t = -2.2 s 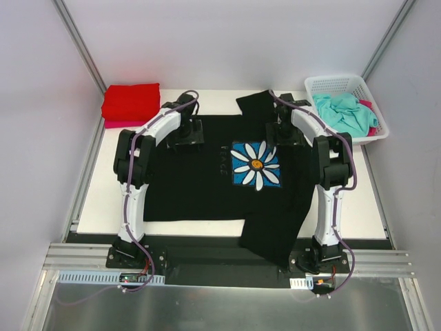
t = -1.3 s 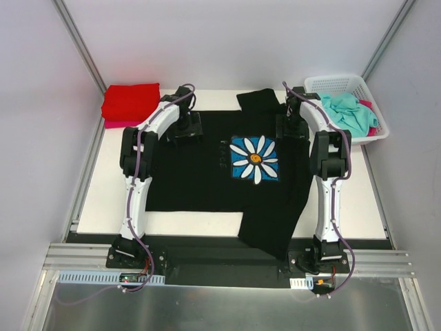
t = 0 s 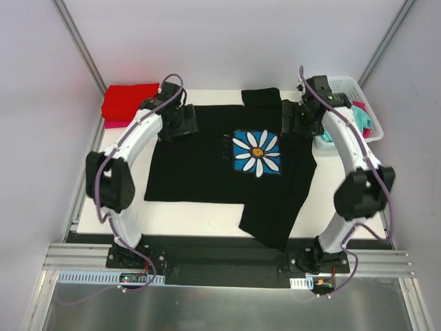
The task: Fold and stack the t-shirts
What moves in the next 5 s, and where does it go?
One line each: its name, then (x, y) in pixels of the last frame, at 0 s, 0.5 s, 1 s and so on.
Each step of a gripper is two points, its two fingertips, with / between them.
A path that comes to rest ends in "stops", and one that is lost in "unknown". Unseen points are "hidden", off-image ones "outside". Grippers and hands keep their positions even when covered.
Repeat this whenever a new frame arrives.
robot's left gripper: (173, 140)/(196, 135) (168, 191)/(192, 187) (168, 205)/(192, 200) (170, 205)/(193, 200) (174, 204)/(198, 199) (174, 204)/(198, 200) (174, 204)/(198, 200) (176, 203)/(200, 199) (176, 202)/(200, 198) (177, 203)/(202, 200) (179, 204)/(204, 200)
robot's right gripper: (283, 135)/(306, 137) (270, 194)/(293, 193) (259, 231)/(281, 218) (277, 246)/(297, 237) (268, 249)/(287, 240) (271, 249)/(290, 241) (275, 247)/(292, 241) (275, 245)/(289, 239) (280, 244)/(280, 244) (262, 250)/(281, 245) (272, 247)/(293, 247)

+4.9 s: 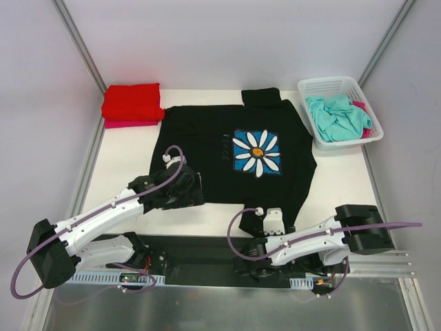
robot's left gripper: (179, 203)/(203, 200) (179, 203)/(204, 200) (180, 203)/(205, 200) (181, 203)/(206, 200) (179, 202)/(204, 199) (159, 199)/(180, 189) (149, 199)/(167, 186) (146, 197)/(162, 184) (148, 204)/(164, 192) (148, 207)/(163, 196) (152, 207)/(159, 202)
robot's right gripper: (270, 247)/(292, 246) (276, 247)/(293, 247) (277, 245)/(286, 245) (279, 245)/(279, 245) (265, 225)/(265, 225) (282, 201)/(282, 201) (298, 198)/(298, 198) (307, 200)/(307, 200) stops

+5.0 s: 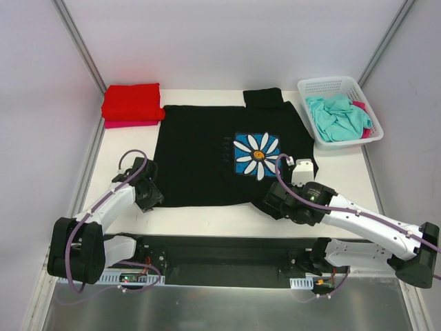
robot's left gripper: (152, 207)/(159, 202) (155, 206)/(156, 205) (153, 205)/(154, 205) (151, 199)/(151, 199) (149, 199)/(150, 199) (149, 190)/(149, 189) (149, 181)/(150, 180) (152, 175)/(152, 174) (155, 170)/(155, 170) (156, 167)/(157, 166) (158, 166)/(158, 166)
robot's right gripper: (304, 200)/(304, 200) (304, 199)/(304, 199) (316, 193)/(316, 193) (322, 193)/(323, 193) (322, 198)/(322, 198) (322, 194)/(322, 194) (323, 188)/(323, 188) (319, 176)/(319, 176) (316, 164)/(316, 164) (309, 156)/(309, 156) (304, 152)/(304, 152)

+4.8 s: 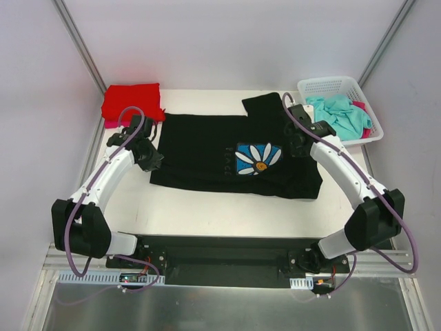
robot's left gripper: (157, 166)/(158, 166) (158, 164)/(159, 163) (159, 162)/(159, 162) (160, 163)/(161, 163) (161, 163)/(162, 163) (157, 163)/(157, 162) (158, 164)/(159, 164) (160, 161)/(161, 160) (146, 160)/(163, 147) (145, 156)/(165, 142) (150, 162)/(169, 148)
robot's right gripper: (305, 152)/(305, 152) (305, 150)/(305, 150) (302, 145)/(302, 145) (299, 146)/(299, 146) (297, 144)/(297, 144) (297, 143)/(297, 143) (296, 144)/(296, 144) (295, 141)/(295, 141) (288, 125)/(299, 124) (281, 130)/(291, 129) (280, 132)/(290, 131)

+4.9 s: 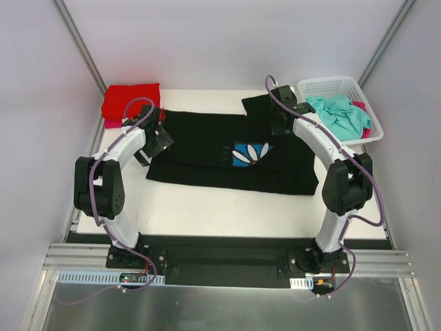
robot's left gripper: (149, 163)/(168, 149) (154, 161)/(172, 147) (154, 149)/(171, 134) (157, 147)/(173, 133) (153, 143)/(171, 129) (170, 154)/(190, 142) (166, 171)/(185, 160) (161, 181)/(180, 168) stops
robot's right gripper: (280, 132)/(290, 131) (279, 132)/(289, 131) (279, 132)/(289, 131) (279, 138)/(288, 137) (277, 140)/(285, 139) (280, 151)/(287, 151) (282, 150)/(288, 150) (283, 152)/(289, 153) (283, 168)/(289, 172) (274, 166)/(280, 169) (270, 168)/(275, 171)

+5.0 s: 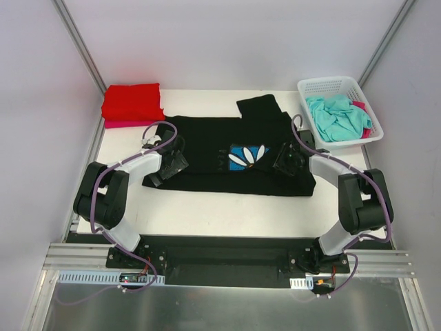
black t-shirt with daisy print: (235, 152) (235, 152) (235, 152) (234, 151) (231, 145) stops
robot's right gripper: (270, 167)/(275, 170) (270, 163)/(270, 163) (262, 147)/(262, 147) (251, 142)/(251, 143) (231, 130)/(238, 133) (227, 133)/(238, 136) (240, 129)/(254, 128) (272, 128)/(277, 127) (288, 162)/(288, 162) stops

